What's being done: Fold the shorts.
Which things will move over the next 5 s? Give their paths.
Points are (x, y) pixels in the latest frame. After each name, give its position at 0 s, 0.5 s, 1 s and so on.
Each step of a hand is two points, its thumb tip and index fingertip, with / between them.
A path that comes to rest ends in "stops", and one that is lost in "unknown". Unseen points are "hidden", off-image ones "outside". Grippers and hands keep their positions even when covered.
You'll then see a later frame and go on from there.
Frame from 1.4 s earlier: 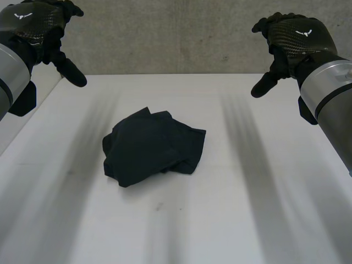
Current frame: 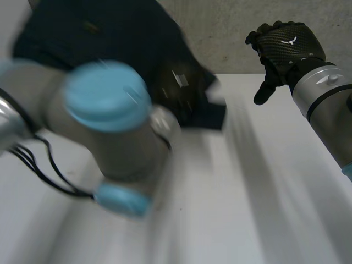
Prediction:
dark navy shorts: (118, 61) (136, 98) (154, 135) (166, 166) (159, 169) (158, 172) (178, 162) (185, 154) (165, 151) (149, 155) (151, 155)
left robot hand: (201, 113)/(202, 77) (162, 124)/(163, 81) (123, 136)/(123, 86) (93, 146)/(92, 91) (97, 155)/(96, 99) (107, 169)/(105, 113) (138, 186)/(133, 134) (158, 178)/(154, 139) (144, 144)/(144, 117) (107, 152)/(103, 118) (112, 217)/(117, 168)
right robot hand: (257, 102)/(247, 42) (218, 122)/(207, 72) (178, 142)/(168, 103) (149, 157)/(139, 128) (164, 159)/(152, 131) (169, 139)/(155, 118) (193, 92)/(179, 73) (216, 90)/(204, 73) (215, 142)/(204, 125) (211, 169)/(201, 150) (210, 166)/(200, 146)

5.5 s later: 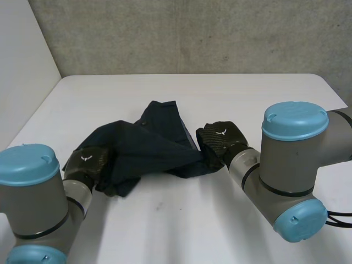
dark navy shorts: (143, 151) (131, 107) (118, 63) (139, 95) (160, 126) (181, 157) (179, 156) (179, 155) (182, 155) (179, 151) (181, 151)
left robot hand: (112, 193)/(114, 161) outside outside outside outside (117, 175)/(123, 127) (117, 223)/(126, 164) (128, 220)/(132, 178) (137, 215)/(141, 186) (134, 206)/(137, 179) (139, 182)/(140, 158)
right robot hand: (211, 167)/(201, 148) outside outside outside outside (250, 196)/(223, 152) (251, 190)/(235, 165) (258, 185)/(241, 159) (260, 181)/(243, 155) (263, 178)/(243, 152) (254, 191)/(236, 156)

